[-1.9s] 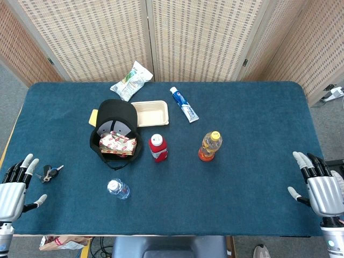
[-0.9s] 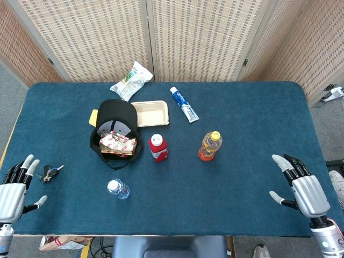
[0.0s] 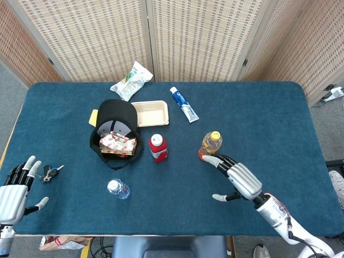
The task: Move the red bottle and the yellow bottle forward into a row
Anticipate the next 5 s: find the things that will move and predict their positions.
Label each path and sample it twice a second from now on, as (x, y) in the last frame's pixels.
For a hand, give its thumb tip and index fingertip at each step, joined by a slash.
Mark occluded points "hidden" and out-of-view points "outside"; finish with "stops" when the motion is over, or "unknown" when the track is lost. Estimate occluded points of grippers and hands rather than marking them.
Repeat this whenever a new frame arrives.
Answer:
red bottle with white cap: (158, 148) (158, 148) (158, 148) (158, 148) (158, 148) (156, 151) (158, 169) (159, 183) (156, 187) stops
right robot hand: (213, 196)/(203, 157) (189, 180)/(183, 140) (169, 167)/(166, 128) (161, 164)/(158, 128) (156, 163)/(154, 128) (151, 161)/(149, 139) (154, 179)/(149, 160) (156, 194)/(149, 174) (154, 199)/(146, 178) (153, 199)/(143, 178) (153, 199)/(142, 169)

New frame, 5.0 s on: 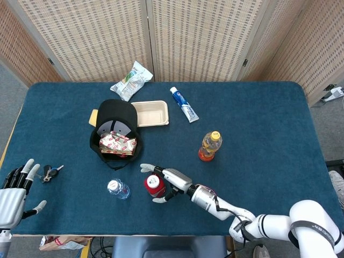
yellow-capped bottle with orange label: (210, 146) (210, 146) (210, 146) (210, 146) (210, 146) (210, 146) (210, 148) (203, 169) (198, 181) (193, 183) (189, 183)
left robot hand: (45, 202)/(39, 165) (45, 201)/(39, 164) (49, 200)/(43, 164) (52, 200)/(46, 164) (53, 200)/(47, 163) (52, 200)/(47, 163) (50, 200)/(44, 164) (52, 200)/(47, 163) (52, 200)/(46, 163) (50, 200)/(44, 164) (49, 200)/(44, 164)
right robot hand: (153, 200)/(141, 170) (164, 189)/(153, 154) (188, 178)/(181, 140) (207, 165)/(207, 125) (216, 157)/(220, 119) (207, 159)/(210, 124) (204, 153)/(202, 138) (199, 174)/(195, 160) (194, 186)/(188, 173) (190, 191)/(183, 174) (190, 196)/(178, 166)

